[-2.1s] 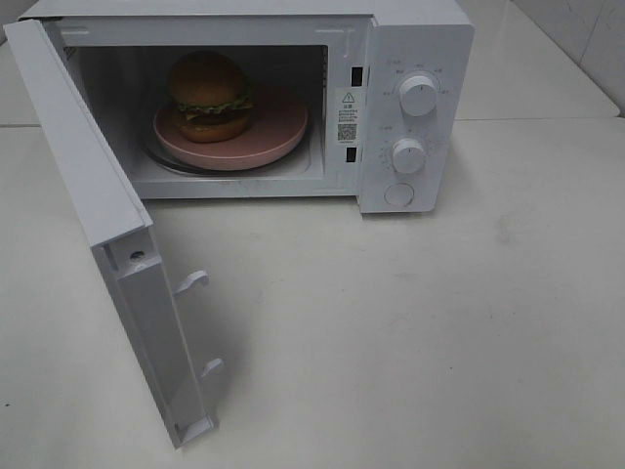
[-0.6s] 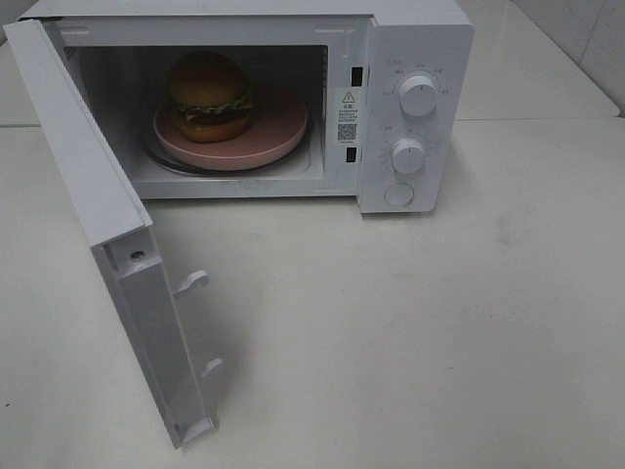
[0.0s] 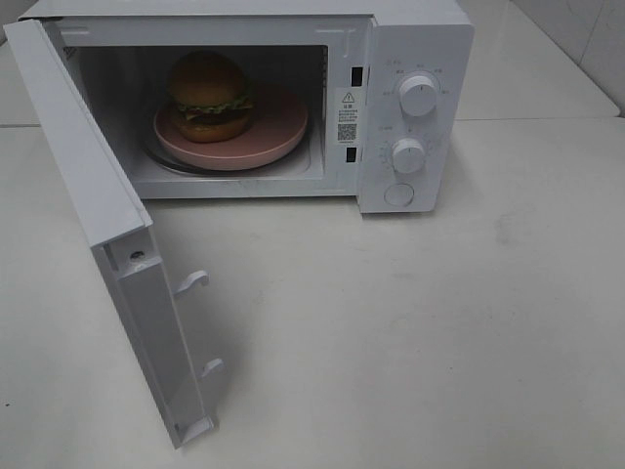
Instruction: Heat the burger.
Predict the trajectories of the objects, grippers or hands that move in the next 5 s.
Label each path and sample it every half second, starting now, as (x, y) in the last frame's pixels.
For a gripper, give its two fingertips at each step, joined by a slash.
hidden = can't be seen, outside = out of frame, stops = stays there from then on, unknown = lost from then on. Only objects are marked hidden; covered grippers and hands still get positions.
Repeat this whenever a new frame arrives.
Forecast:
white microwave door: (106, 223) (106, 223) (106, 223) (106, 223) (106, 223) (106, 223) (106, 223) (146, 199) (183, 171) (199, 149) (203, 128)
left gripper: outside outside outside outside outside outside (45, 173)/(0, 178) (96, 184)/(16, 193) (154, 153)/(70, 160) (193, 119)/(116, 120) (233, 97)/(160, 98)

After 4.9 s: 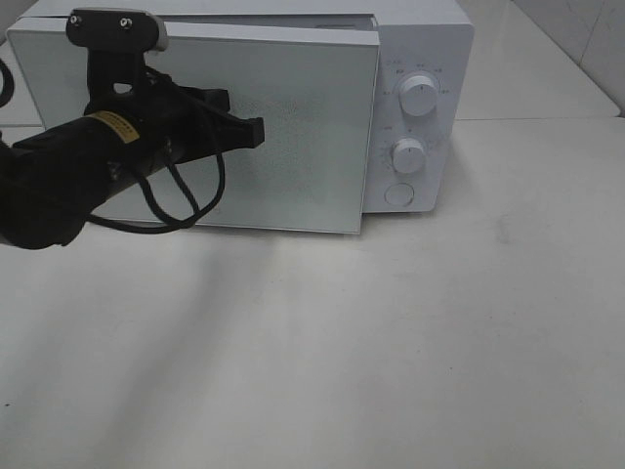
left gripper: (225, 97)/(152, 98) (268, 101)/(191, 101) (289, 96)/(213, 96) (291, 121)/(220, 119) (329, 239)/(273, 225) (222, 261)/(135, 252) outside outside outside outside outside

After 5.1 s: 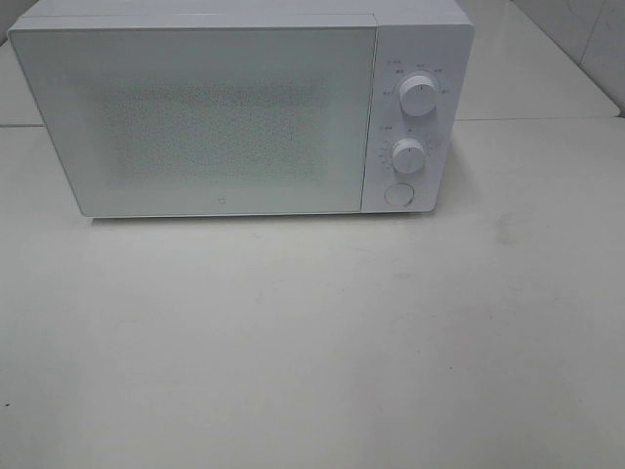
right gripper: outside outside outside outside outside outside outside (531, 130)/(617, 127) (492, 143)/(583, 144) (430, 147)/(524, 148) (396, 148)/(487, 149)

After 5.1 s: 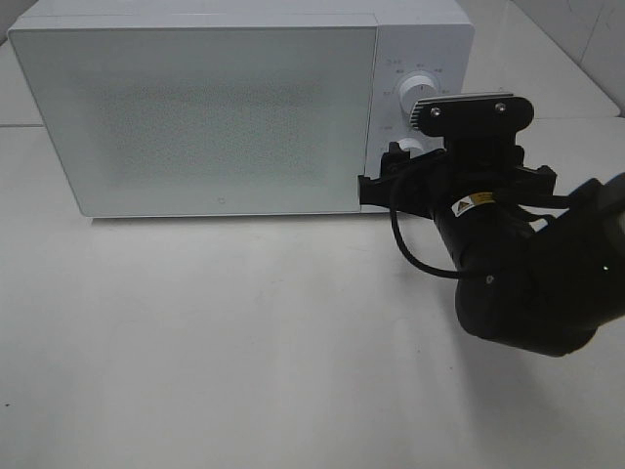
right gripper: (393, 148)/(482, 149) (379, 146)/(461, 148) (374, 150)/(449, 152) (382, 152)/(437, 154) (390, 152)/(427, 156) (391, 151)/(427, 158) (392, 147)/(425, 162) (394, 144)/(423, 167) (400, 140)/(417, 171) (408, 138)/(409, 173) (412, 138)/(404, 173)

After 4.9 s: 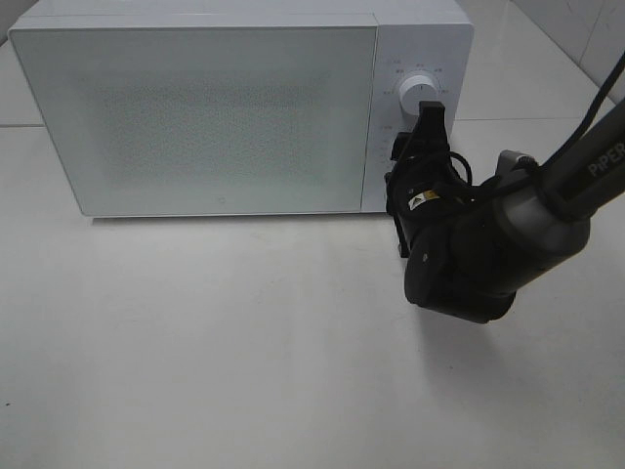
right gripper: (412, 138)/(404, 173) (412, 138)/(404, 173) (413, 135)/(405, 176) (417, 123)/(409, 186) (408, 129)/(419, 195) (378, 158)/(415, 189) (389, 203)/(409, 164) (448, 225)/(476, 174) (523, 244)/(566, 184) outside outside

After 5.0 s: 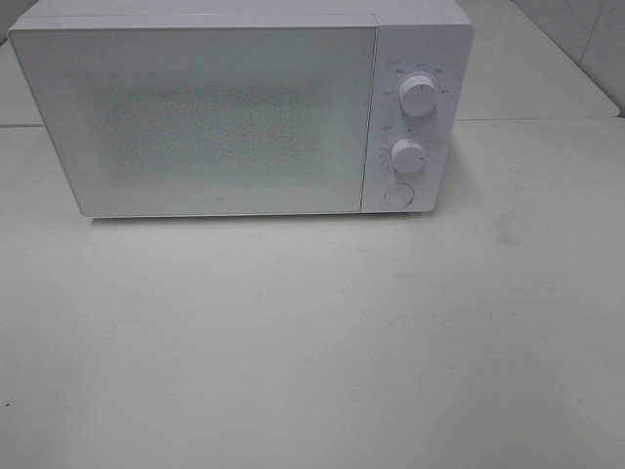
right gripper: outside outside outside outside outside outside (568, 114)/(623, 117) (503, 169)/(590, 169) (473, 198)/(543, 211) (466, 204)/(504, 242) (459, 211)/(465, 274)

